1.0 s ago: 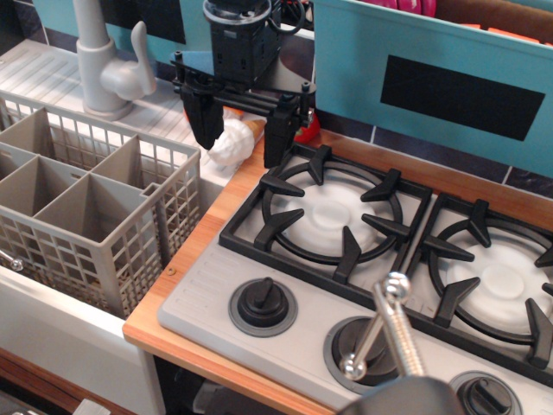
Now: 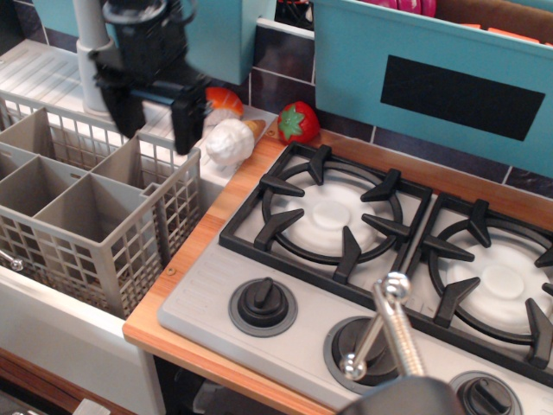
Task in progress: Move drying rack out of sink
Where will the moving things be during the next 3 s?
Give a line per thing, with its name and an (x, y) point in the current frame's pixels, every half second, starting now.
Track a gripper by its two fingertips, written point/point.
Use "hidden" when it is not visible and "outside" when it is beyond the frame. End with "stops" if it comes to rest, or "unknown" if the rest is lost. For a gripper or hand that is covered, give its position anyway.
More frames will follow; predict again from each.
grey drying rack: (71, 201) (71, 201) (71, 201) (72, 202) (78, 199) (141, 158) (220, 166)
black robot gripper: (130, 137)/(183, 154) (104, 153)/(150, 171) (103, 173)/(147, 190) (110, 178)/(126, 184) (118, 169)/(134, 175) (191, 99)/(211, 103) (296, 93)/(321, 97)

